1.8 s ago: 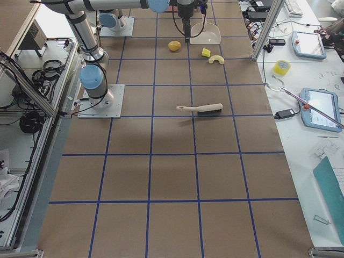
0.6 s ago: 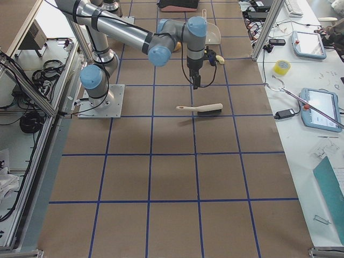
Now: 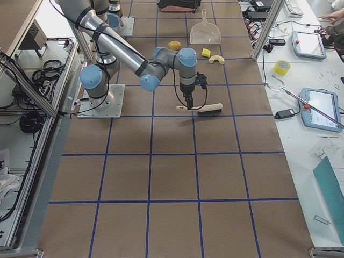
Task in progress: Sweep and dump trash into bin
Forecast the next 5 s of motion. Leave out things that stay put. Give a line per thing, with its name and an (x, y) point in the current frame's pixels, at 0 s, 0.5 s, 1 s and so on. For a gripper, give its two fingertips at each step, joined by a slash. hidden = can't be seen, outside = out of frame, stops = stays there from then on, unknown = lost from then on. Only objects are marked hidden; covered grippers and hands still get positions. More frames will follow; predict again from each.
cream hand brush with black bristles: (202, 109) (202, 109) (202, 109) (202, 108) (202, 107) (203, 107) (205, 102) (208, 91) (211, 79) (212, 73) (213, 69)
robot's left gripper: (198, 8)/(194, 14) (204, 11)/(194, 14) (209, 15)/(198, 17) (209, 18)/(198, 18) (208, 18)/(198, 18) (206, 18)/(202, 18) stops
robot's right gripper: (185, 97)/(189, 109) (185, 102)/(188, 114) (185, 105)/(189, 116) (185, 108)/(188, 114) (185, 109)/(188, 114) (187, 109)/(188, 113) (190, 107)/(191, 110) (196, 96)/(197, 99) (198, 75)/(198, 78) (199, 69)/(199, 71) (200, 64)/(200, 66)

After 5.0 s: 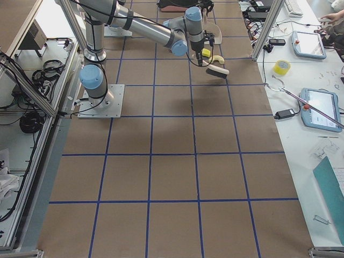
cream hand brush with black bristles: (213, 69) (216, 64) (215, 60) (212, 57) (208, 53) (206, 49) (204, 45) (202, 40) (201, 37) (196, 39) (191, 44)
beige dustpan: (206, 31) (206, 31) (206, 31) (206, 31) (206, 31) (206, 31) (206, 31) (206, 31) (206, 31) (202, 31) (197, 30)
yellow sponge piece: (206, 53) (206, 53) (206, 53) (205, 51) (203, 50) (202, 46) (200, 42) (198, 39) (197, 35) (193, 34) (188, 34)
robot's right gripper: (200, 64)/(200, 66) (203, 59)/(203, 61) (202, 55)/(203, 58) (199, 54)/(199, 57) (194, 51)/(194, 54) (190, 48)/(190, 51) (190, 43)/(189, 46) (189, 37)/(189, 40) (187, 31)/(187, 34) (187, 31)/(187, 34) (184, 37)/(184, 40)

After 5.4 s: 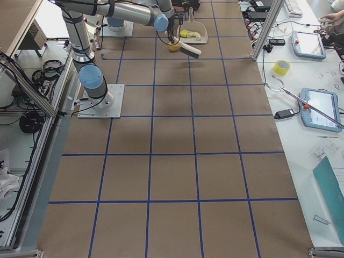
cream hand brush with black bristles: (187, 48) (181, 47) (175, 45) (172, 42) (171, 37) (171, 34) (177, 36) (187, 44) (201, 60) (215, 77) (216, 88)
beige dustpan: (192, 30) (187, 31) (181, 32) (178, 32) (178, 33) (179, 33) (182, 30) (184, 29) hidden hidden hidden
yellow sponge piece: (184, 33) (178, 35) (172, 36) (169, 36) (170, 35) (170, 35) (174, 32) (176, 31) hidden hidden hidden
pale curved peel piece: (194, 35) (188, 36) (182, 38) (180, 37) (181, 35) (181, 34) (185, 31) (188, 30) hidden hidden hidden
orange potato-like lump: (174, 46) (175, 45) (176, 44) (178, 42) (181, 38) (183, 35) (184, 33) (184, 32) hidden hidden hidden
robot's left gripper: (192, 16)/(189, 17) (181, 18)/(177, 19) (179, 19)/(175, 20) (179, 19)/(175, 19) (180, 19)/(176, 20) (180, 20)/(176, 20) (181, 19)/(177, 19) (188, 8)/(184, 8) outside outside outside
robot's right gripper: (173, 41)/(173, 44) (161, 41)/(161, 43) (158, 40)/(158, 43) (159, 37)/(159, 39) (159, 30)/(159, 33) (157, 27)/(157, 30) (162, 29)/(162, 32) (173, 36)/(173, 38) (190, 48)/(190, 51) (202, 70)/(203, 73) (204, 89)/(205, 92)

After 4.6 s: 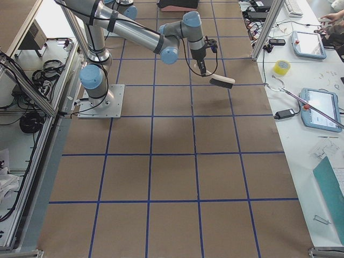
cream hand brush with black bristles: (217, 78) (215, 89) (214, 100) (211, 105) (209, 109) (207, 109) (205, 109) (204, 109) stops
beige dustpan: hidden hidden hidden hidden hidden hidden (211, 4) (210, 11) (208, 20) (207, 29) (206, 30)
robot's left gripper: outside outside outside outside outside outside outside (214, 0)/(210, 1) (209, 14)/(205, 14) (208, 17)/(204, 17) (206, 18)/(203, 19)
robot's right gripper: (203, 73)/(204, 76) (204, 90)/(205, 93) (199, 99)/(200, 102) (196, 106)/(196, 109) (194, 106)/(195, 110) (192, 107)/(193, 110) (191, 107)/(191, 110) (188, 107)/(189, 111) (187, 107)/(187, 111) stops

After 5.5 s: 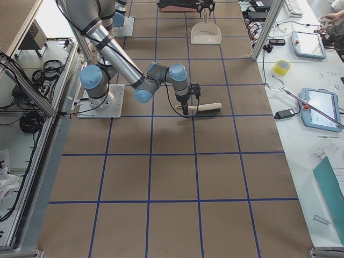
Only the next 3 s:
robot's left gripper: (208, 18)/(201, 18) (208, 10)/(198, 12) outside outside outside stops
robot's right gripper: (185, 106)/(186, 114) (186, 104)/(188, 115) (192, 98)/(193, 111) (195, 78)/(197, 92) (192, 50)/(194, 61) (187, 34)/(188, 44) (186, 32)/(187, 43)

